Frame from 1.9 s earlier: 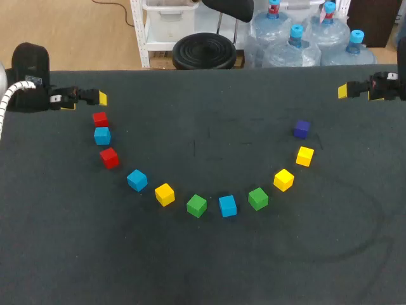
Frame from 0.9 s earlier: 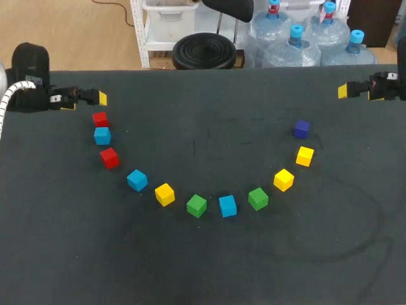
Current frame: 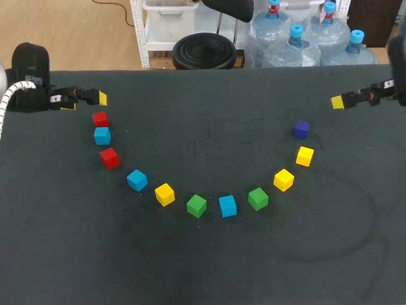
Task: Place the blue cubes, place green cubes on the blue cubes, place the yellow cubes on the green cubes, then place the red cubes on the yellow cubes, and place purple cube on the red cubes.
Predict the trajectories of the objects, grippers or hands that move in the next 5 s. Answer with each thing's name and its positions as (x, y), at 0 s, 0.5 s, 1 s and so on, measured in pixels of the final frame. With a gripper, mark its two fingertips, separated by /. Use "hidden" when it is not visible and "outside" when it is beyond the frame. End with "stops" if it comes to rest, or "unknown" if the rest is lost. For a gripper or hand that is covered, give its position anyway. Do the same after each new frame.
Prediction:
robot's left gripper: (74, 105)/(103, 101) (74, 105)/(103, 101) (74, 105)/(103, 101) (75, 104)/(101, 116) (82, 113)/(94, 136) (101, 137)/(98, 167) (111, 135)/(104, 164) (116, 134)/(105, 165) (140, 147)/(117, 179) (145, 160)/(120, 188) (150, 164)/(124, 191)
robot's right gripper: (335, 104)/(361, 96) (344, 110)/(367, 99) (347, 109)/(367, 97) stops

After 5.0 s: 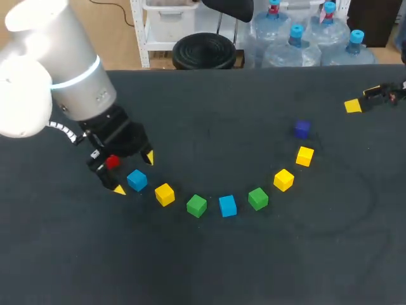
blue cube: (137, 180) (137, 180) (140, 169) (143, 158) (150, 148) (168, 142) (184, 136) (196, 135) (206, 140) (213, 145) (214, 150)
robot's left gripper: (150, 164)/(124, 191) (149, 167)/(126, 190) (144, 173)/(133, 184) (142, 161)/(136, 170) (152, 139)/(148, 149) (171, 134)/(169, 144) (186, 128)/(184, 138) (200, 126)/(198, 135) (210, 132)/(209, 141) (214, 137)/(214, 147) (215, 143)/(214, 152)

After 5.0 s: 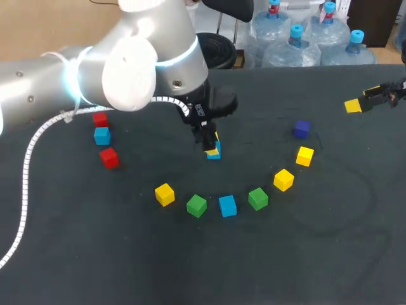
robot's left gripper: (215, 143)/(214, 152) (214, 143)/(214, 152) (215, 143)/(214, 152) (215, 143)/(215, 152) (216, 143)/(215, 152) (215, 143)/(214, 152) (215, 143)/(214, 152) (214, 139)/(213, 156) (214, 141)/(214, 152) (214, 141)/(213, 152) (215, 132)/(213, 156)

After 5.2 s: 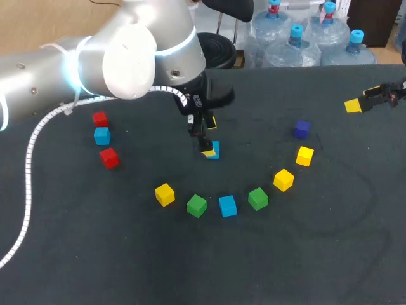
robot's left gripper: (213, 128)/(211, 154) (187, 123)/(188, 149) (156, 127)/(157, 151) (131, 133)/(133, 150) (119, 127)/(117, 146) (110, 114)/(104, 138) (113, 119)/(107, 138) (109, 120)/(104, 141) (103, 123)/(98, 143) (98, 125)/(94, 144) (99, 122)/(95, 141)

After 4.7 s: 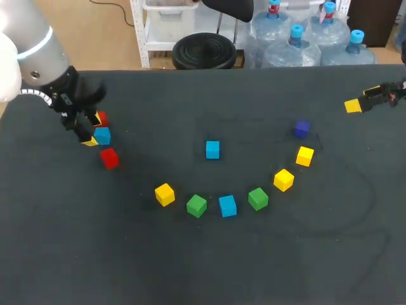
blue cube: (102, 136) (102, 136) (104, 135) (113, 130) (132, 124) (155, 127) (168, 133) (177, 136) (181, 140) (184, 145) (188, 151)
robot's left gripper: (98, 125)/(94, 143) (101, 122)/(97, 141) (102, 127)/(100, 136) (109, 124)/(107, 133) (128, 115)/(128, 124) (153, 120)/(152, 128) (167, 127)/(167, 136) (176, 129)/(175, 138) (181, 131)/(180, 140) (185, 139)/(184, 148) (186, 143)/(186, 152)

